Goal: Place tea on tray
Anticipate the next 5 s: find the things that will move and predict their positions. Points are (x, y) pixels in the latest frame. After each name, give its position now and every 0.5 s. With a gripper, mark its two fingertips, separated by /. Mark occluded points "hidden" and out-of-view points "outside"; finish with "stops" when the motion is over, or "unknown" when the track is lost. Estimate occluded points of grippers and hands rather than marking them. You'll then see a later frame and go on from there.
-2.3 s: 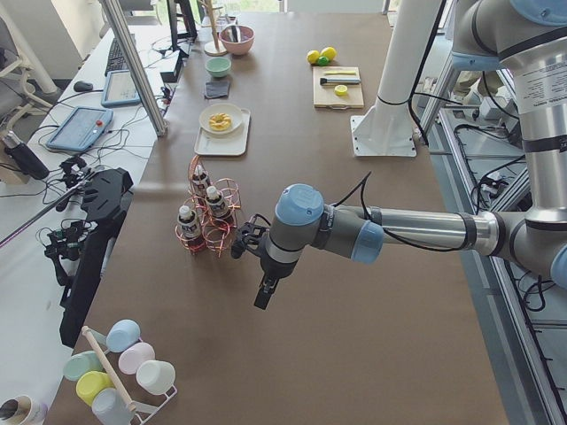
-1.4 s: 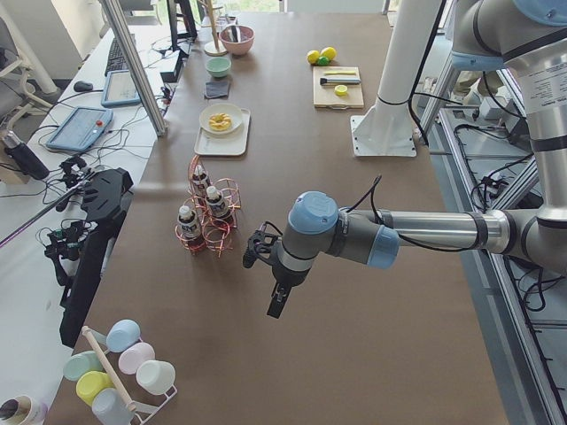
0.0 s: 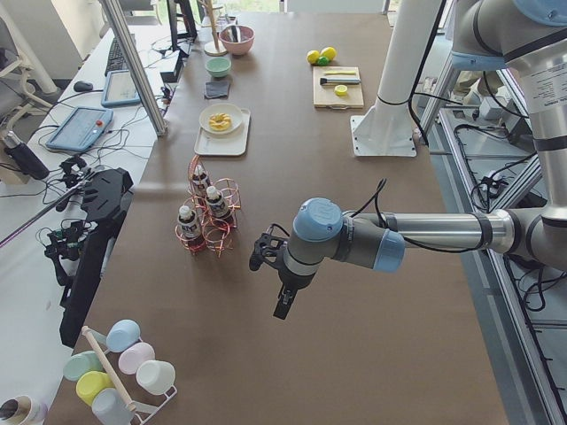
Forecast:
tea bottle with white cap: (219, 207) (219, 207) (219, 207) (219, 207) (219, 207) (219, 207) (219, 207) (219, 206) (227, 189) (235, 172) (248, 150)
robot's left gripper: (279, 314)/(290, 284) (267, 290)/(278, 261) (237, 235)/(245, 208) (230, 202)/(233, 178) (219, 202)/(221, 180) (213, 201)/(215, 180) (212, 201)/(215, 182) (212, 196)/(213, 188) (211, 179)/(212, 171) (224, 160)/(225, 152) (244, 127)/(244, 120)

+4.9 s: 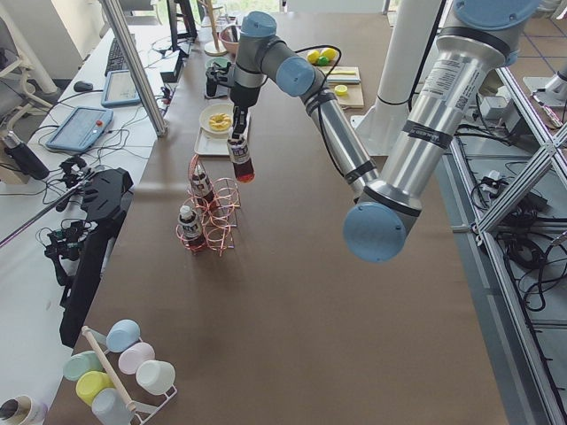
tea bottle with white cap: (241, 159) (264, 127) (277, 119) (285, 118) (289, 119) stops
robot's left gripper: (236, 138)/(236, 131) (260, 108)/(260, 102) (275, 100)/(275, 95) (286, 100)/(286, 95) (290, 100)/(291, 95) (291, 103)/(291, 98) (290, 99)/(291, 86) (280, 107)/(282, 91) (263, 127)/(269, 112) (245, 149)/(255, 133) (243, 155)/(253, 139)
robot's right gripper: (284, 10)/(281, 3) (284, 10)/(281, 4) (285, 11)/(282, 5) (286, 11)/(283, 6) (286, 11)/(282, 5) (285, 11)/(282, 5) (282, 10)/(279, 5) (275, 23)/(275, 19) (286, 63)/(289, 59) (289, 89)/(292, 81) (285, 103)/(288, 94)

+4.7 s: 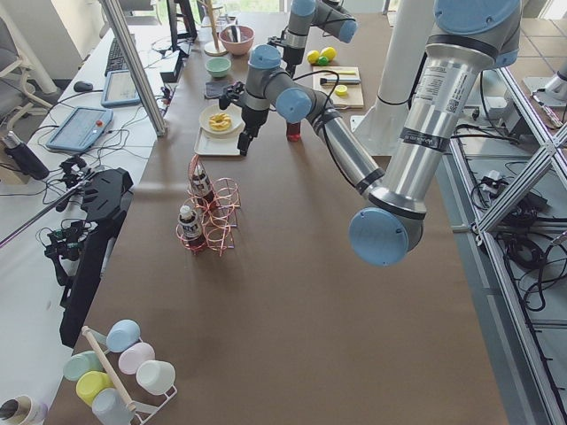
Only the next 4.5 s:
tea bottle with white cap: (293, 120) (286, 120) (279, 119) (260, 120) (222, 124) (214, 131) hidden hidden hidden (214, 132)
robot's left gripper: (243, 155)/(254, 138) (242, 155)/(253, 138) (243, 154)/(253, 137) (243, 154)/(254, 137) (244, 154)/(254, 137) (244, 154)/(255, 137) (244, 157)/(254, 139) (228, 189)/(240, 167) (221, 236)/(237, 210) (229, 256)/(244, 229)
robot's right gripper: (285, 96)/(289, 88) (288, 106)/(290, 97) (289, 106)/(290, 102) (249, 102)/(251, 97) (213, 108)/(216, 103) (209, 113)/(215, 105) (207, 98)/(214, 89) (226, 59)/(228, 51) (253, 14)/(249, 8) outside

